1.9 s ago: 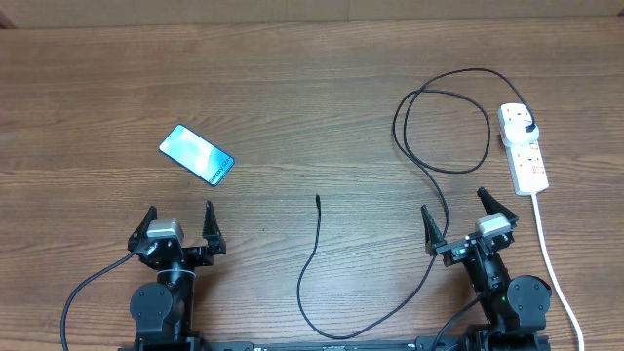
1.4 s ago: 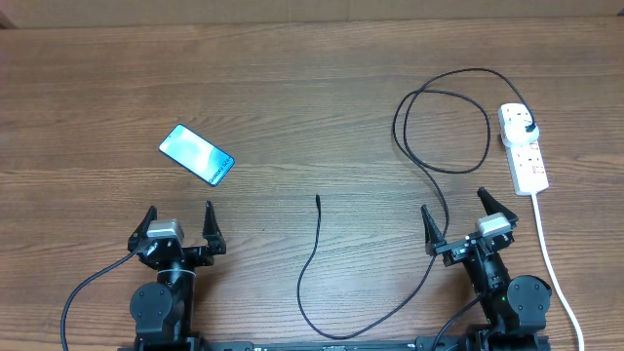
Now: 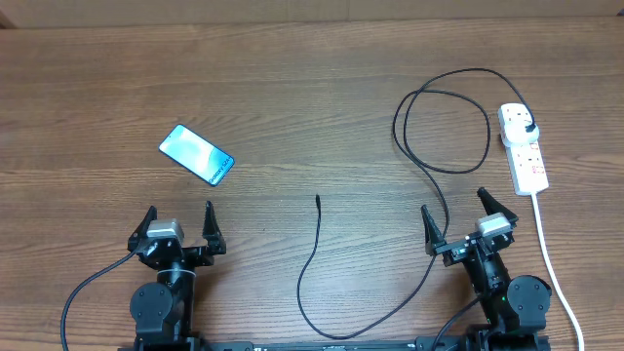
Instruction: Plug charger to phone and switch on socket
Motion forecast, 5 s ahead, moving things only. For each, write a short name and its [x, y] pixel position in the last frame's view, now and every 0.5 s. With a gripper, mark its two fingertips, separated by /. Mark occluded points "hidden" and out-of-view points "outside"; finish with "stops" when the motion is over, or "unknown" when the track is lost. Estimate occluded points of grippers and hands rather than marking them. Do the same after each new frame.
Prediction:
robot's left gripper: [156, 209]/[208, 204] [156, 209]/[208, 204] [144, 204]/[199, 197] [134, 144]/[189, 128] [170, 127]/[216, 109] [151, 139]/[189, 102] [165, 156]/[199, 123] [169, 159]/[202, 128] [169, 159]/[202, 127] [169, 157]/[202, 125] [173, 161]/[203, 128]

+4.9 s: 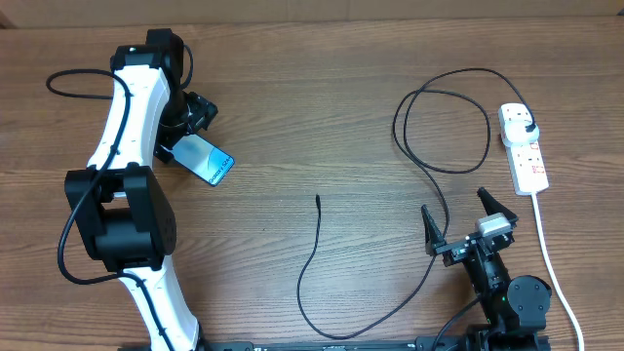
robot's left gripper: [172, 161]/[203, 128] [178, 169]/[205, 135] [184, 174]/[209, 141] [184, 169]/[209, 135] [184, 171]/[208, 137] [186, 175]/[211, 142] [186, 174]/[210, 143] [188, 172]/[209, 145] stops

